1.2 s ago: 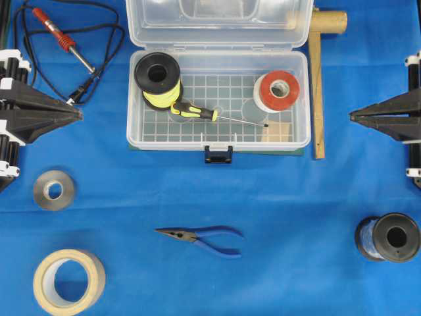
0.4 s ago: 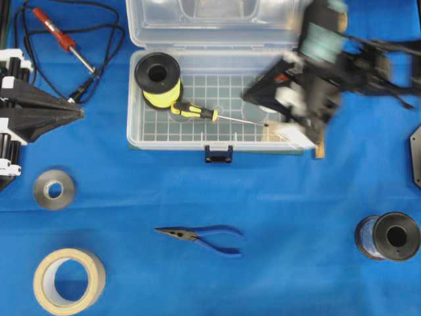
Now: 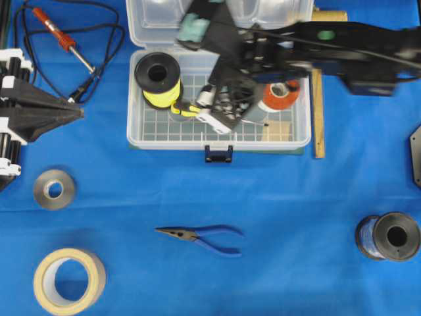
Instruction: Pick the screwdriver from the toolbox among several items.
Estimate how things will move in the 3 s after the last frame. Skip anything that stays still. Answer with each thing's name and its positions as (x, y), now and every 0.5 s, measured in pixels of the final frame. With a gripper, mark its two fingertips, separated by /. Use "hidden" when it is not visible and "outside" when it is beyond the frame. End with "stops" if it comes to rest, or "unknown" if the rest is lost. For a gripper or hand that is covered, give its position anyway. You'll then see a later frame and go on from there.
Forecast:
robot's left gripper: (77, 112)/(76, 117) (78, 114)/(77, 118) (80, 116)/(79, 120) (79, 116)/(79, 120) (79, 116)/(78, 120) (72, 114)/(72, 118) (65, 113)/(65, 117)
robot's right gripper: (199, 108)/(221, 77) (187, 127)/(209, 101) (183, 125)/(202, 102) (185, 121)/(203, 100) (185, 108)/(204, 85) (216, 115)/(231, 85) (306, 115)/(311, 75)

